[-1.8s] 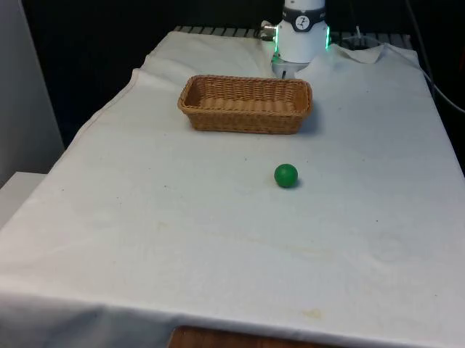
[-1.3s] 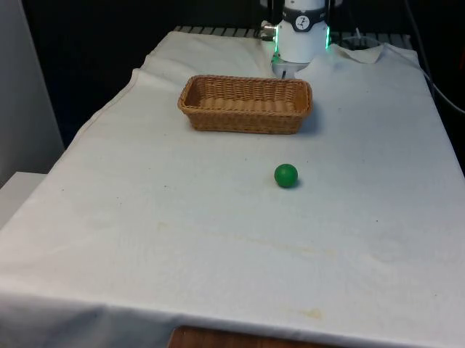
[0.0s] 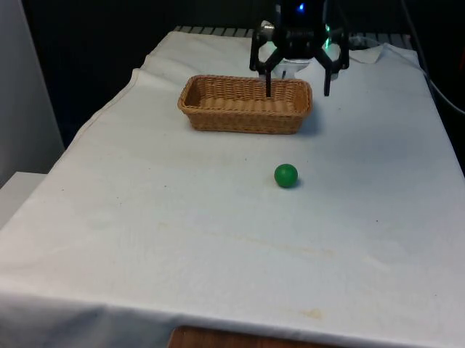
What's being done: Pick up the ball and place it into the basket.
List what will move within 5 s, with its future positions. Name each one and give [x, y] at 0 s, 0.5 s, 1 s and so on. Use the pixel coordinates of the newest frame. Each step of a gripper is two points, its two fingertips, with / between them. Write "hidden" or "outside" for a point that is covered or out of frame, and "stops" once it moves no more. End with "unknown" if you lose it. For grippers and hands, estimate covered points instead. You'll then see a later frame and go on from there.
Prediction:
green ball: [286, 175] [286, 175] [286, 175] [286, 175] [286, 175] [286, 176] [286, 168] [289, 145] [290, 123] [286, 105] [278, 83]
black robot gripper: [268, 96]/[326, 95] [267, 125]/[322, 125] [258, 149]/[311, 148] [261, 167]/[312, 167] [260, 175]/[310, 175] [267, 179]/[303, 178] [273, 174]/[301, 173] [275, 152]/[304, 151] [276, 130]/[305, 129] [272, 111]/[301, 110] [264, 90]/[292, 88]

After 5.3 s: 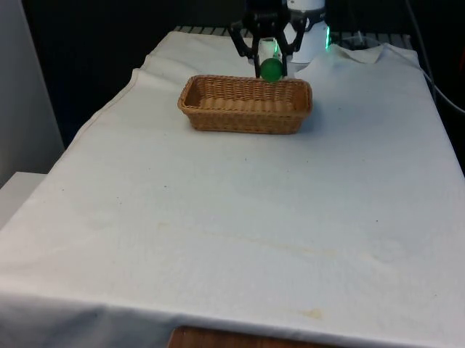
green ball: [271, 70] [258, 61] [249, 58] [243, 65] [238, 76] [236, 87] [239, 94] [243, 99] [243, 105] [242, 108] [240, 112]
black robot gripper: [258, 77]/[285, 75] [245, 68]/[271, 66] [236, 64]/[261, 62] [231, 70]/[255, 69] [227, 81]/[250, 81] [226, 91]/[247, 92] [228, 97]/[250, 98] [232, 102]/[253, 103] [228, 102]/[257, 105] [224, 97]/[262, 100] [225, 89]/[265, 91]

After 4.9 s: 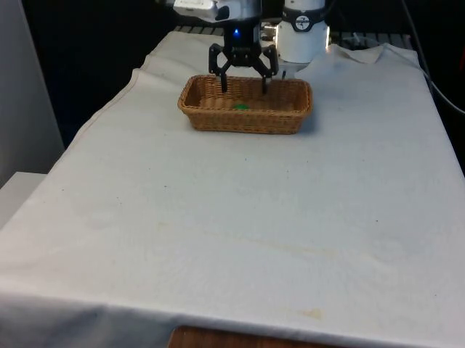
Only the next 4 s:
black robot gripper: [225, 91]/[264, 93] [226, 82]/[268, 81] [227, 68]/[271, 65] [226, 56]/[273, 51] [227, 56]/[276, 52] [230, 61]/[281, 59] [237, 71]/[289, 71] [245, 81]/[297, 82] [247, 83]/[299, 86]

